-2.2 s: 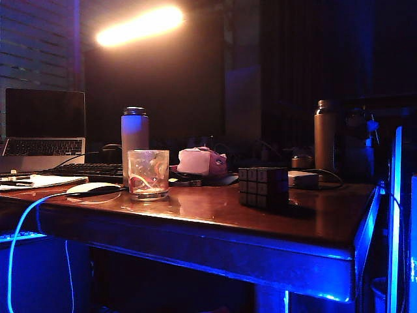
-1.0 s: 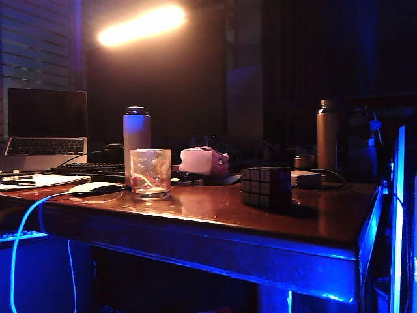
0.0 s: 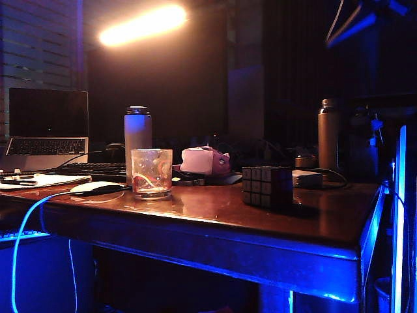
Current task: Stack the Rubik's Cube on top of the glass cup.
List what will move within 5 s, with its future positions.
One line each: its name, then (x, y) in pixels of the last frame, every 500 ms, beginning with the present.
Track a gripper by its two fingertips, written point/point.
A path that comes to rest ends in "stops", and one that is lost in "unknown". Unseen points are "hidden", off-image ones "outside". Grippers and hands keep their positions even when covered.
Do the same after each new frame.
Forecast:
Rubik's Cube: (267, 186) (268, 186) (268, 186) (268, 186) (268, 186) (264, 176) (244, 141) (206, 109) (172, 111) (157, 120) (154, 131)
robot's right gripper: (327, 44)/(328, 44) (299, 99)/(300, 99) (256, 140)/(287, 148) (254, 180)/(285, 179) (252, 190)/(283, 187) (257, 191)/(281, 190) (233, 149)/(257, 149) (190, 108)/(213, 111) (155, 106)/(179, 110) (137, 125)/(162, 127) (138, 130)/(163, 131)

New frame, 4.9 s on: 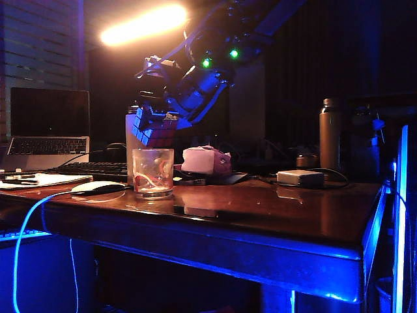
Rubik's Cube: (154, 128) (154, 140) stops
robot's right gripper: (138, 129)/(163, 130) (137, 144)/(162, 144) (130, 137)/(164, 137) (132, 116)/(165, 118) (182, 59)/(184, 59) outside outside outside outside (363, 94)/(364, 94) (392, 160)/(393, 160)

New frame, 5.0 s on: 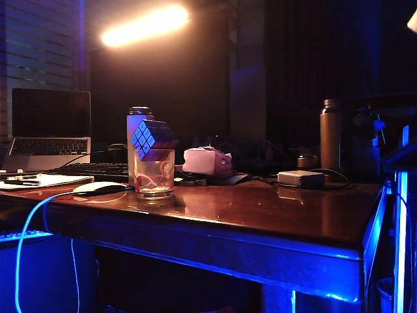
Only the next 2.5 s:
robot's right gripper: (393, 162)/(394, 162) (403, 185)/(404, 185) (403, 184)/(404, 183) outside outside outside

